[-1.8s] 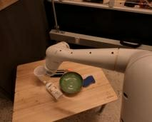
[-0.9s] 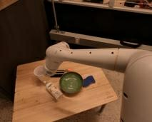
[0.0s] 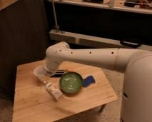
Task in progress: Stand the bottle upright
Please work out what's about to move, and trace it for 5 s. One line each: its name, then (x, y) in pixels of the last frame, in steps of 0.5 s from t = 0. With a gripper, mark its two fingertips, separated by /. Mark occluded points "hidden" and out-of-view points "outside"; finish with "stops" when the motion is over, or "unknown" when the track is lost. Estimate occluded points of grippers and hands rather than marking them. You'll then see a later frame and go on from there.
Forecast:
robot's right gripper: (43, 80)/(44, 78) (43, 79)/(43, 77) (34, 72)/(36, 66) (34, 76)/(44, 62) (42, 81)/(53, 67) (44, 74)/(56, 62) (43, 76)/(54, 64) (42, 80)/(54, 69) (45, 80)/(51, 74) (47, 77)/(47, 76) (45, 76)/(46, 75)

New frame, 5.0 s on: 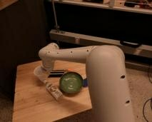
clear plastic cup: (40, 74) (39, 73) (37, 72) (35, 71) stops
robot's right gripper: (45, 76)/(46, 75) (44, 76)/(44, 76) (42, 76)/(43, 75) (38, 75)/(39, 74) (40, 79)/(46, 71) (42, 83)/(50, 71) (43, 84)/(51, 72) (42, 85)/(50, 73) (40, 86)/(49, 74) stops

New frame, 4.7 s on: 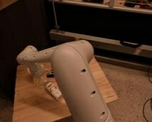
white labeled bottle: (53, 90) (53, 90) (53, 90) (53, 90) (53, 90) (53, 90) (54, 90) (54, 90) (54, 90) (53, 88) (51, 86)
robot's right gripper: (38, 87)/(48, 74) (39, 86)/(49, 74) (40, 88)/(49, 76) (39, 89)/(49, 77) (39, 89)/(48, 77) (39, 90)/(48, 78) (41, 88)/(47, 81) (44, 86)/(46, 83) (44, 85)/(45, 83) (41, 82)/(43, 80) (37, 81)/(38, 78)

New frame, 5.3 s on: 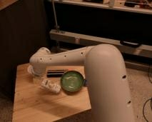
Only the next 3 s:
white labeled bottle: (50, 86) (48, 85) (46, 85) (45, 84) stops
robot's right gripper: (36, 81)/(37, 78) (35, 80)/(35, 77) (35, 78)/(36, 76) stops

